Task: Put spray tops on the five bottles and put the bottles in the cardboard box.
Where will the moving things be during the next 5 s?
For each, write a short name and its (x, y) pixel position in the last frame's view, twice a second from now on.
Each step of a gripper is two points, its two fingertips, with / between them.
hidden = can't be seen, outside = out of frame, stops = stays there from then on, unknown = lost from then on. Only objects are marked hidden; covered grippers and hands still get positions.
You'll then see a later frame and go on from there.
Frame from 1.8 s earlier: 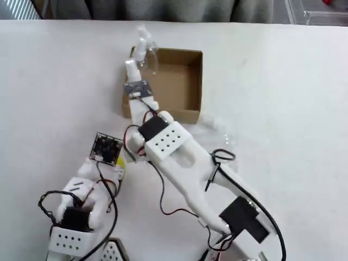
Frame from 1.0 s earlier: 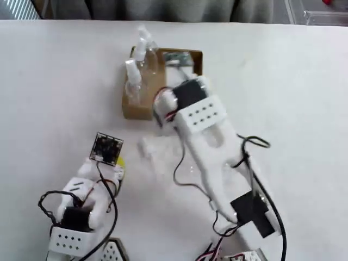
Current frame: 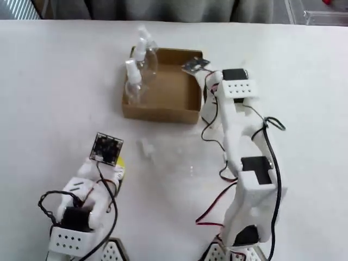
white spray top with tube: (152, 158) (152, 158) (152, 158) (152, 158) (152, 158) (146, 167) (135, 179) (131, 182) stops
white spray top with tube: (219, 126) hidden hidden hidden hidden hidden (159, 155) stops
left gripper: (113, 153)/(118, 154) (113, 153)/(118, 154) (113, 153)/(118, 154) (111, 152)/(116, 154) (99, 146)/(104, 147) (84, 140)/(90, 140) (80, 140)/(87, 139) stops
right gripper: (210, 126)/(219, 119) (212, 120)/(220, 114) (213, 114)/(222, 109) (196, 120)/(205, 116) (164, 138)/(173, 135) (145, 153)/(158, 147) (162, 145)/(176, 138) (197, 144)/(209, 136) (213, 169)/(223, 158) (214, 178)/(214, 158) (208, 178)/(206, 156)

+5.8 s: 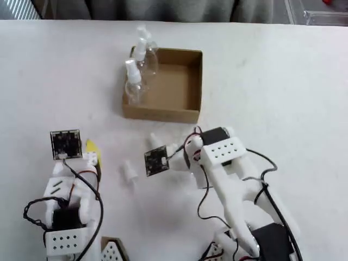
clear plastic bottle: (207, 166) (207, 166) (207, 166) (211, 164) (219, 160) (231, 166) (243, 172) (250, 175) stops
left gripper: (81, 139)/(88, 139) (81, 139)/(88, 139) (81, 139)/(88, 139) (81, 139)/(88, 139) (81, 139)/(88, 139) (93, 145)/(99, 145) (104, 151)/(111, 152) (108, 156)/(119, 158) (110, 160)/(130, 162) (120, 165)/(144, 168) (120, 171)/(139, 176)
right gripper: (198, 179)/(194, 154) (197, 179)/(193, 154) (197, 178)/(194, 155) (201, 174)/(203, 153) (206, 166)/(217, 149) (217, 168)/(233, 157) (229, 170)/(249, 166) (236, 171)/(259, 171) stops

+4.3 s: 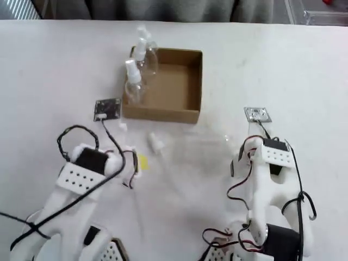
clear plastic bottle: (250, 175) (250, 175) (250, 175) (250, 175) (253, 175) (251, 130) (210, 115) (181, 127) (175, 137) stops
white spray top with tube: (132, 182) (129, 180) hidden hidden hidden hidden (110, 51) (116, 25) (134, 24) (159, 50) (171, 65)
left gripper: (121, 162)/(146, 165) (120, 169)/(141, 173) (121, 166)/(137, 170) (124, 157)/(134, 159) (124, 140)/(136, 142) (120, 117)/(134, 121) (108, 68)/(127, 71) (105, 18)/(131, 21) (123, 15)/(150, 20) (148, 41)/(174, 49) (161, 58)/(186, 67)
right gripper: (235, 172)/(258, 172) (235, 172)/(258, 172) (235, 172)/(258, 172) (235, 171)/(258, 171) (239, 161)/(263, 161) (236, 113)/(261, 112) (194, 104)/(221, 98) (161, 118)/(187, 108) (154, 128)/(178, 116) stops

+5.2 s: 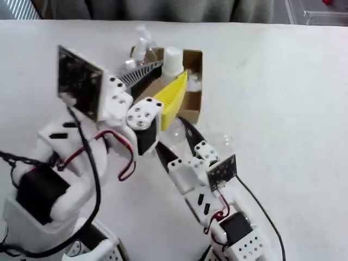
clear plastic bottle: (176, 138) (176, 138) (176, 139) (175, 140) (176, 140) (178, 138) (178, 134) (173, 111) (167, 100) (164, 106) (176, 103)
white spray top with tube: (172, 67) (175, 96) (173, 107) (171, 117) (180, 117) (184, 116) (180, 112) (173, 85) (166, 71) (164, 79) (183, 82)
left gripper: (164, 63)/(187, 71) (167, 94)/(188, 102) (166, 103)/(185, 111) (164, 113)/(182, 120) (157, 123)/(191, 151) (125, 118)/(139, 127) (118, 114)/(122, 116) (147, 127)/(151, 130) (164, 136)/(167, 140) (162, 137)/(167, 142) (153, 136)/(157, 140)
right gripper: (155, 129)/(178, 116) (155, 130)/(179, 117) (154, 131)/(180, 119) (152, 132)/(181, 120) (155, 131)/(185, 121) (161, 127)/(192, 120) (161, 124)/(190, 112) (154, 101)/(184, 89) (148, 91)/(177, 78) (145, 99)/(173, 87) (159, 93)/(189, 83)

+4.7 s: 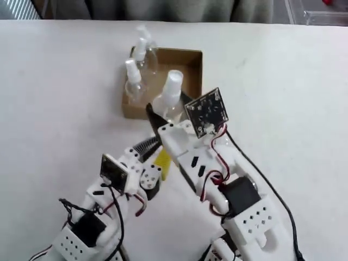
clear plastic bottle: (167, 112) (182, 96) (189, 76) (189, 56) (186, 53) (188, 56) (192, 57) (193, 58) (193, 59) (193, 59) hidden
white spray top with tube: (172, 90) (190, 77) (197, 59) (196, 40) (192, 35) (193, 38) (197, 39) (198, 39) (199, 40) hidden hidden
left gripper: (163, 137)/(167, 142) (146, 135)/(149, 138) (118, 135)/(122, 136) (89, 135)/(94, 136) stops
right gripper: (148, 103)/(178, 90) (166, 87)/(196, 79) (175, 68)/(203, 64) (177, 50)/(201, 47) (173, 46)/(197, 42) (174, 50)/(199, 46) (179, 50)/(203, 47) (181, 51)/(204, 48) (182, 50)/(205, 47) (183, 49)/(206, 47) (181, 50)/(209, 45)

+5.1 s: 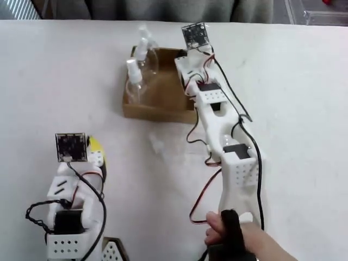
right gripper: (181, 51)/(210, 45) (180, 55)/(207, 47) (177, 61)/(209, 50) (176, 63)/(208, 52) (177, 59)/(211, 48) (183, 71)/(221, 59) (208, 105)/(250, 92) (231, 124)/(272, 114) (216, 128)/(251, 120) (193, 135)/(227, 122) (186, 143)/(218, 128)

